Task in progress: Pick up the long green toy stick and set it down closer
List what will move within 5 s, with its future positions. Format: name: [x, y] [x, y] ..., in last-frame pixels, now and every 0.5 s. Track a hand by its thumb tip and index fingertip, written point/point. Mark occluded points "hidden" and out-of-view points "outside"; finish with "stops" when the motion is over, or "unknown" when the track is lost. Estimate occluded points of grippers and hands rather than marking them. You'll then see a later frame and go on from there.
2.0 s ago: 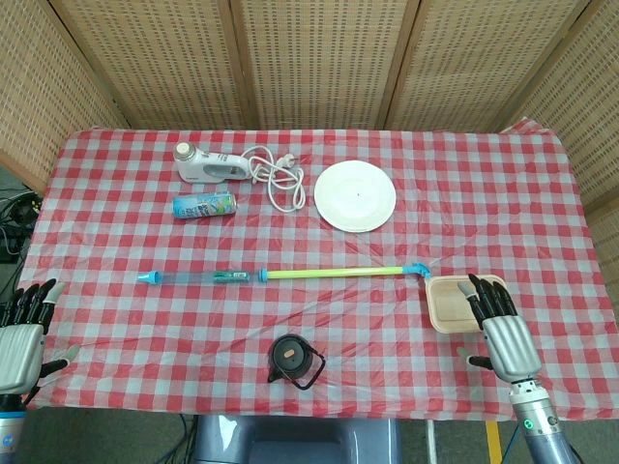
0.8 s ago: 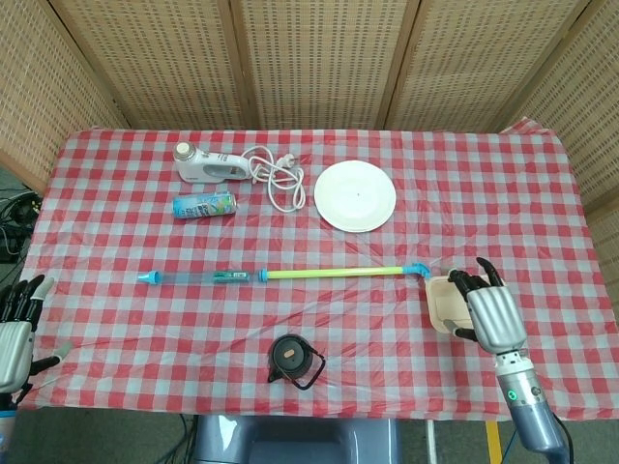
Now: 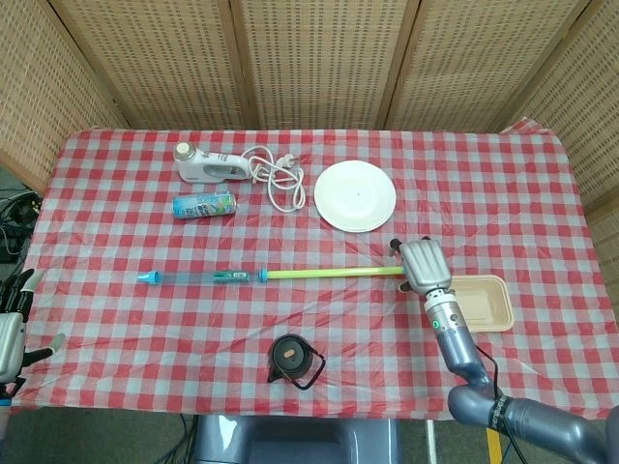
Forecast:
long green and blue toy water pump stick: [285, 275] [285, 275] [285, 275] [285, 276] [281, 277] [279, 273] [280, 245] [278, 227] [283, 218] [281, 220] [281, 226]
left robot hand: [62, 336]/[41, 273] [62, 334]/[41, 272] [62, 334]/[43, 271] [63, 334]/[43, 271] [65, 331]/[45, 267] [68, 322]/[48, 259] [72, 308]/[54, 244] [88, 289]/[76, 223] [90, 279]/[77, 210] [85, 262]/[72, 195] [89, 247]/[84, 198]
right robot hand: [399, 283]/[392, 254] [392, 280]/[384, 257] [396, 279]/[394, 260] [398, 280]/[398, 265] [395, 279]/[395, 264] [394, 274]/[393, 260] [390, 265]/[389, 250] [385, 257]/[388, 243] [389, 252]/[391, 238] [393, 254]/[395, 240] [398, 258]/[399, 243]

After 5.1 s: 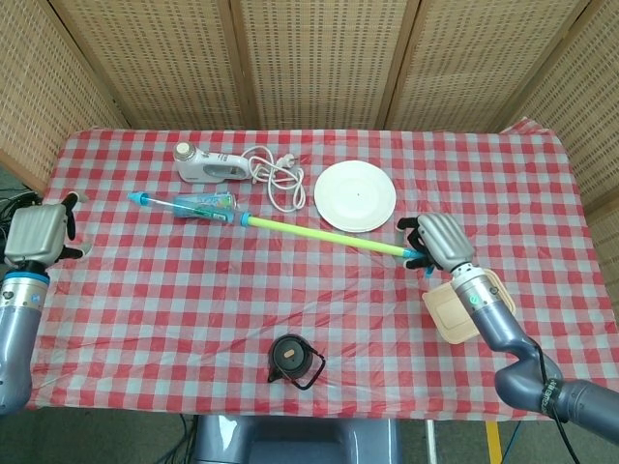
long green and blue toy water pump stick: [281, 227] [279, 233] [276, 242] [276, 245] [276, 245] [276, 248] [277, 256] [276, 262] [275, 268] [275, 272] [276, 275]
left robot hand: [90, 245]/[87, 199] [106, 231]/[105, 190] [119, 235]/[124, 199] [130, 238]/[133, 208] [133, 241]/[138, 214] [137, 242]/[141, 222] [149, 249]/[154, 231] [162, 254]/[168, 237] [175, 259]/[181, 241] [186, 262]/[192, 245] [195, 264]/[202, 247]
right robot hand: [399, 259]/[400, 244] [399, 263]/[401, 248] [398, 268]/[399, 252] [397, 270]/[399, 255] [397, 270]/[398, 255] [395, 271]/[396, 257] [384, 276]/[383, 262] [369, 283]/[368, 270] [356, 290]/[354, 276] [346, 293]/[343, 279] [339, 297]/[336, 282]

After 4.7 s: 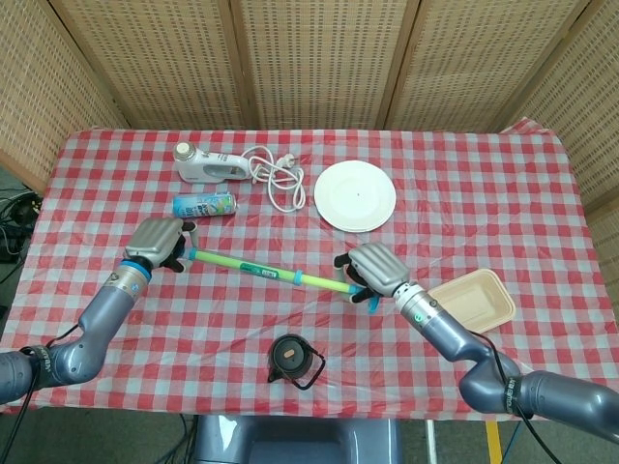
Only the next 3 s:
long green and blue toy water pump stick: [276, 274] [277, 276] [278, 276] [280, 277] [288, 297] [291, 304] [291, 304]
left robot hand: [189, 263]/[195, 246] [199, 264]/[206, 248] [209, 265]/[215, 249] [211, 271]/[215, 254] [203, 273]/[210, 251] [191, 271]/[199, 229] [153, 280]/[151, 218]
right robot hand: [343, 295]/[339, 280] [337, 298]/[334, 283] [333, 300]/[330, 285] [338, 296]/[335, 281] [349, 292]/[344, 274] [359, 294]/[346, 255] [391, 302]/[374, 242]

